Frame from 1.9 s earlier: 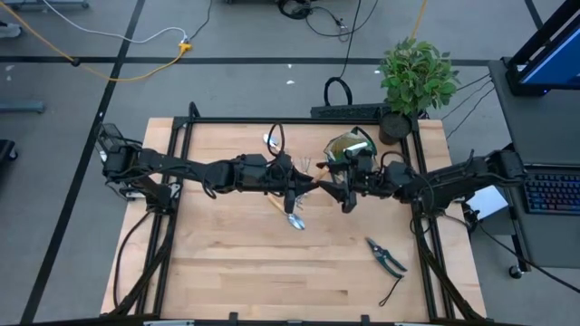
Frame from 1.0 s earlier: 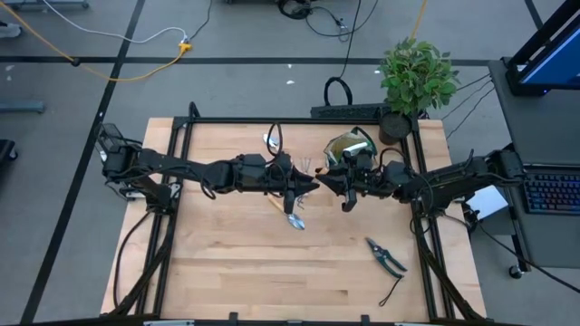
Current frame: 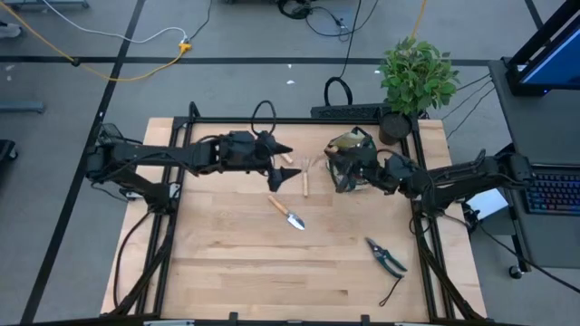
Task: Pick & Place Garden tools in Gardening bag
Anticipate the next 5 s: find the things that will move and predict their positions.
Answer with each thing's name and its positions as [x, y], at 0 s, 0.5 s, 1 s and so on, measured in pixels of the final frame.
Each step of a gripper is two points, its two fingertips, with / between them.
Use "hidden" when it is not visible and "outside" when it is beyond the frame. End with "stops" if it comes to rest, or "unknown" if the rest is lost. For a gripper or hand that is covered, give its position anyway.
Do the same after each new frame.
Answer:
wooden-handled mini rake: [324, 157] [334, 153] [345, 150] [340, 148] stops
robot's left gripper: [293, 151]/[301, 172] [285, 151]/[293, 171] [282, 149]/[291, 168] [283, 153]/[292, 172] [281, 155]/[290, 175] [282, 156]/[290, 176] [282, 156]/[290, 176] [282, 156]/[290, 176] [282, 156]/[290, 176] [278, 159]/[285, 179] [277, 174]/[281, 197]
robot's right gripper: [326, 148]/[328, 145] [334, 132]/[336, 129] [340, 133]/[343, 131] [334, 138]/[337, 135] [334, 140]/[341, 134] [328, 136]/[336, 129] [322, 135]/[328, 129] [328, 127]/[330, 125] [328, 131]/[332, 128] [334, 125]/[341, 120] [348, 133]/[354, 125]

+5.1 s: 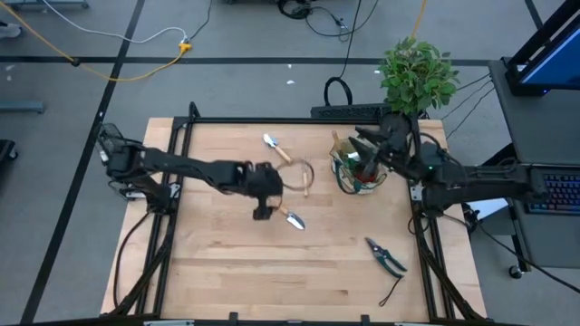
narrow wooden-handled trowel: [286, 212] [286, 212] [286, 212] [286, 212] [287, 213] [295, 214] [303, 214] [315, 210] [324, 202] [332, 197] [338, 192]
robot's left gripper: [277, 183]/[277, 206] [279, 191]/[274, 214] [282, 185]/[276, 207] [281, 193]/[273, 212] [275, 203]/[272, 211] [273, 209]/[272, 212] [287, 215]/[287, 218] [299, 216]/[300, 218] [312, 209]/[314, 210] [323, 206]/[326, 206] [330, 201]/[333, 201]
robot's right gripper: [350, 138]/[355, 129] [350, 147]/[354, 138] [349, 148]/[353, 140] [349, 148]/[353, 140] [349, 148]/[353, 140] [348, 149]/[352, 141] [347, 184]/[346, 172] [344, 202]/[343, 190] [336, 207]/[336, 196] [330, 204]/[333, 194] [329, 196]/[332, 187]

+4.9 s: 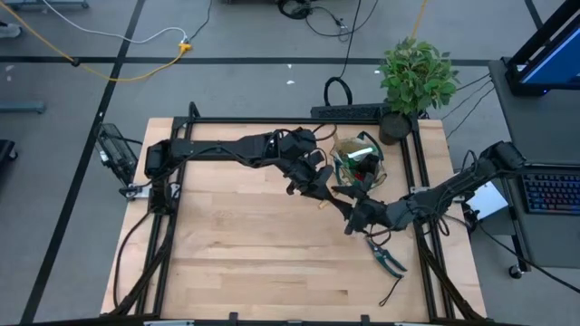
narrow wooden-handled trowel: [337, 193] [340, 190] [343, 188] [344, 179] [346, 168] [344, 153] [339, 131] [338, 126] [340, 128] [342, 131] [343, 138]
robot's left gripper: [329, 201]/[332, 201] [332, 199]/[335, 198] [334, 194]/[336, 194] [336, 179]/[343, 179] [328, 139]/[331, 142] [314, 141]/[317, 147] [306, 143]/[309, 151] [297, 141]/[301, 149] stops
robot's right gripper: [329, 198]/[332, 189] [330, 192]/[333, 186] [332, 189]/[333, 185] [333, 186]/[335, 183] [339, 168]/[342, 165] [335, 141]/[337, 138] [331, 126]/[333, 123] [330, 117]/[333, 115] [333, 124]/[335, 122] stops

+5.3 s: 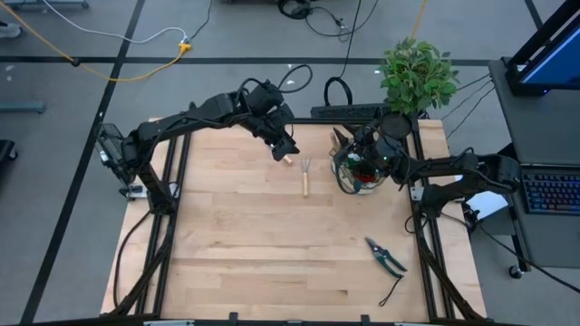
robot's left gripper: [295, 144]/[299, 152] [278, 148]/[283, 156] [273, 143]/[276, 153] [288, 150]/[285, 161] [289, 153]/[287, 162] [289, 151]/[286, 161] [289, 152]/[286, 158] [288, 151]/[286, 154] stops
robot's right gripper: [334, 128]/[340, 123] [336, 127]/[343, 121] [340, 138]/[346, 130] [339, 150]/[344, 141] [338, 151]/[343, 142] [338, 151]/[343, 142] [339, 148]/[344, 140] [342, 143]/[347, 136] stops

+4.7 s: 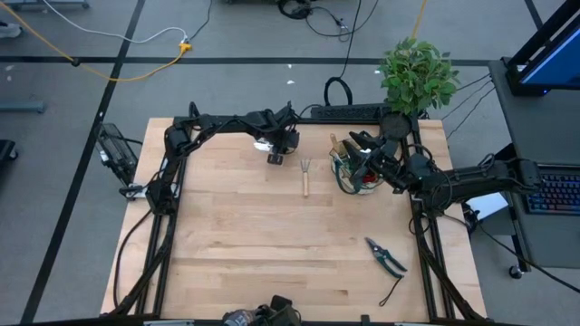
wide wooden-handled trowel: [275, 148] [278, 137] [286, 126] [315, 124] [338, 148] [346, 154] [347, 155] [348, 154] stops
robot's left gripper: [286, 149]/[285, 155] [285, 146]/[284, 150] [297, 118]/[298, 122] [326, 114]/[326, 118] [347, 144]/[346, 149] [354, 153]/[354, 157] [355, 155]/[355, 159] [357, 158]/[357, 162] [356, 155]/[356, 161] [345, 127]/[347, 145] [322, 126]/[326, 142]
robot's right gripper: [344, 140]/[349, 133] [344, 140]/[350, 133] [347, 137]/[353, 130] [347, 141]/[352, 133] [351, 147]/[356, 132] [350, 149]/[353, 135] [350, 147]/[351, 138] [348, 147]/[348, 142] [349, 142]/[349, 140] [363, 126]/[364, 124] [352, 127]/[354, 125]

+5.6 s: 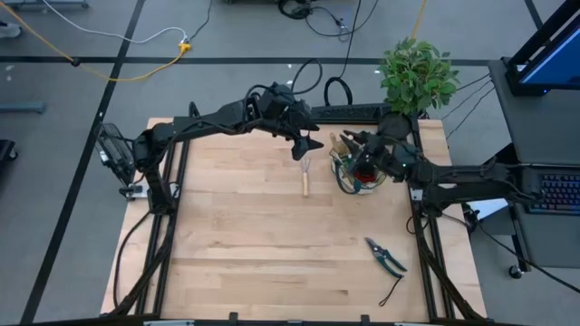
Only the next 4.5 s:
wooden-handled mini rake: [338, 148] [342, 150] [346, 154] [347, 155] [347, 155] [348, 156] [351, 157] stops
narrow wooden-handled trowel: [343, 151] [345, 153] [349, 157] [350, 158] [350, 157] [351, 157] [355, 159] stops
wide wooden-handled trowel: [347, 148] [347, 149] [348, 149] [349, 150] [348, 150] [350, 151] [354, 154] [358, 156] stops
canvas gardening bag: [359, 164] [361, 167] [365, 172] stops
robot's left gripper: [320, 129]/[323, 145] [320, 133]/[324, 149] [321, 135]/[325, 152] [319, 138]/[322, 155] [319, 138]/[322, 155] [319, 138]/[322, 155] [319, 138]/[322, 155] [311, 144]/[314, 161] [305, 149]/[314, 162] [296, 163]/[309, 169]
robot's right gripper: [341, 134]/[343, 132] [339, 137]/[341, 134] [339, 134]/[341, 132] [341, 136]/[343, 134] [342, 129]/[344, 127] [343, 136]/[345, 134] [342, 138]/[346, 135] [350, 130]/[357, 124] [364, 125]/[370, 119] [362, 129]/[368, 122]

